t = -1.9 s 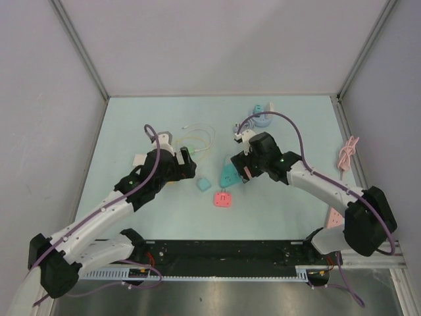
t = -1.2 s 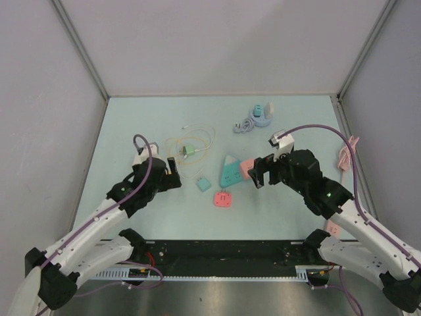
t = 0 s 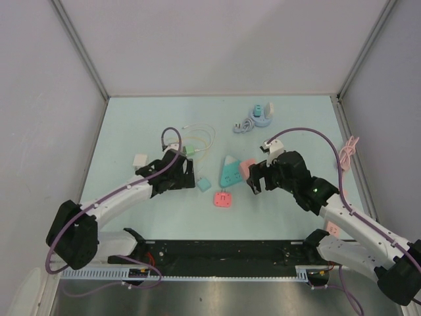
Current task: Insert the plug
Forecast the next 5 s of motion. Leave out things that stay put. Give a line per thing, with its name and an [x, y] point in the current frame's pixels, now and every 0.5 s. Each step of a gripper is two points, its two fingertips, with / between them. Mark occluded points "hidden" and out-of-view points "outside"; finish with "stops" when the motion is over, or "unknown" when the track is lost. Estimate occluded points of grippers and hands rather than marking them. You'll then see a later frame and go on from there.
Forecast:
small teal plug: [204, 184] [205, 185] [205, 185] [206, 188] [208, 187] [210, 182] hidden hidden hidden hidden [230, 178]
robot's left gripper: [170, 183]/[192, 182] [188, 181]/[209, 179] [195, 183]/[211, 181] [201, 184]/[210, 182] [202, 182]/[211, 180] [205, 180]/[213, 177] [207, 183]/[214, 179] [198, 180]/[215, 172] [196, 163]/[216, 161] [200, 174]/[218, 177] [199, 175]/[217, 178]
robot's right gripper: [248, 180]/[268, 170] [248, 181]/[268, 171] [248, 181]/[268, 171] [241, 188]/[259, 175] [219, 204]/[234, 185] [207, 203]/[221, 185] [209, 191]/[217, 183] [211, 191]/[220, 182] [230, 176]/[239, 169] [231, 180]/[240, 174] [227, 180]/[236, 175]

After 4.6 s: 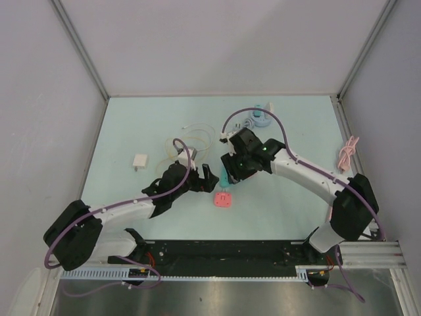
pink cube adapter: [249, 169] [249, 169] [249, 169] [249, 169] [249, 169] [249, 169] [247, 166] [245, 163] [244, 162] [243, 162] hidden
small teal plug: hidden [230, 178] [230, 178] [230, 178] [230, 178] [229, 177] [228, 175] [226, 171] [225, 171] [224, 171] hidden
robot's right gripper: [231, 181]/[240, 176] [226, 179]/[235, 175] [226, 181]/[235, 176] [224, 179]/[233, 175] [225, 179]/[234, 175] [225, 181]/[234, 177] [223, 177]/[232, 173] [222, 176]/[231, 172] [221, 175]/[230, 170] [217, 179]/[232, 170] [217, 175]/[230, 167]

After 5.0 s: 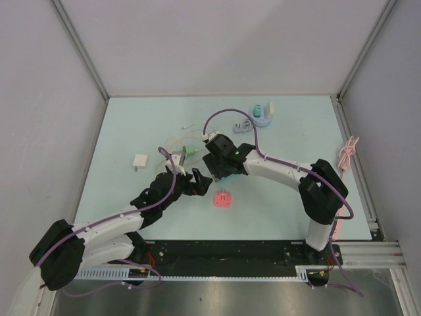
teal triangular socket block: [226, 167] [226, 167] [226, 167] [227, 165] [245, 157] [285, 143] [290, 143] stops
pink cube adapter: hidden hidden hidden [241, 158] hidden hidden [309, 145] stops
robot's left gripper: [193, 175]/[211, 178] [193, 176]/[211, 179] [192, 176]/[211, 179] [190, 175]/[208, 177] [176, 158]/[198, 159] [152, 145]/[176, 146] [143, 150]/[168, 152] [143, 152]/[168, 155] [145, 152]/[170, 156] stops
robot's right gripper: [217, 175]/[231, 167] [216, 170]/[228, 163] [219, 170]/[227, 165] [217, 170]/[226, 165] [243, 158]/[252, 156] [282, 141]/[291, 141] [295, 131]/[319, 136] [336, 149]/[356, 163] [338, 168]/[349, 174] [331, 165]/[331, 165] [332, 161]/[349, 172]

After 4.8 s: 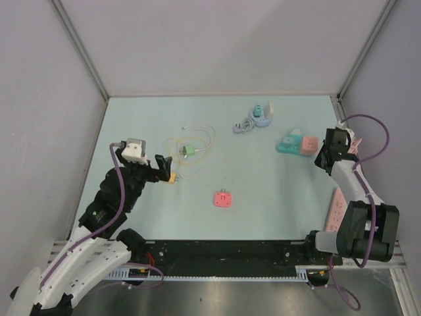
long pink power strip: [336, 212] [336, 211] [336, 211] [334, 204] [325, 200] [299, 194] [270, 183] [265, 181] [264, 180] [261, 181] [259, 183]
robot's left gripper: [146, 152]/[171, 157] [146, 153]/[171, 157] [147, 153]/[172, 157] [147, 153]/[172, 157] [145, 152]/[170, 156] [146, 152]/[170, 156] [147, 152]/[171, 155] [148, 153]/[172, 156] [150, 155]/[174, 158] [153, 157]/[177, 161] [156, 162]/[179, 167]
robot's right gripper: [323, 163]/[325, 164] [340, 161]/[359, 175] [338, 162]/[353, 169] [340, 159]/[349, 163] [321, 138]/[332, 141] [256, 153]/[265, 149] [221, 154]/[228, 148] [216, 151]/[231, 140] [257, 152]/[276, 151] [254, 175]/[271, 177] [250, 173]/[267, 172]

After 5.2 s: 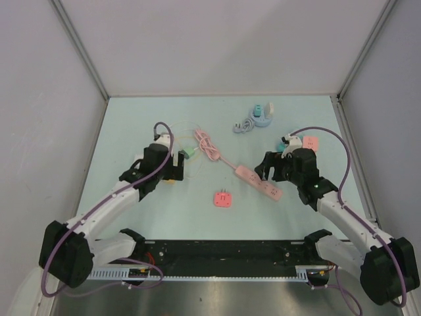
white charger plug: [140, 161] hidden [140, 161] [140, 162] [141, 162] hidden [220, 171] [234, 185] [239, 184] [262, 180] [272, 183]
robot's left gripper: [159, 166]/[181, 169] [145, 176]/[165, 167] [129, 161]/[149, 154] [132, 166]/[152, 162] [135, 164]/[147, 162] [163, 150]/[177, 153] [208, 165]/[217, 176] [228, 180]/[234, 195] [232, 180]/[237, 195] [226, 168]/[238, 191] [223, 139]/[232, 160]
robot's right gripper: [256, 168]/[274, 167] [257, 170]/[276, 168] [256, 170]/[274, 168] [256, 170]/[275, 168] [256, 170]/[274, 168] [252, 177]/[269, 174] [241, 179]/[256, 175] [233, 181]/[246, 178] [232, 185]/[237, 184] [258, 175]/[263, 176] [275, 176]/[281, 176]

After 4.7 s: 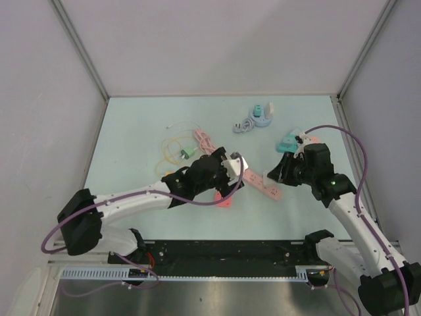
white charger plug: [270, 178] [273, 185] [276, 191] [276, 194] [275, 194] stops
robot's left gripper: [225, 159]/[237, 181] [226, 142]/[232, 161] [215, 138]/[229, 156] [165, 134]/[191, 142] [150, 136]/[176, 139] stops
robot's right gripper: [269, 175]/[275, 176] [276, 176]/[282, 176] [273, 185]/[280, 186] [277, 190]/[284, 192] [273, 188]/[279, 192] stops

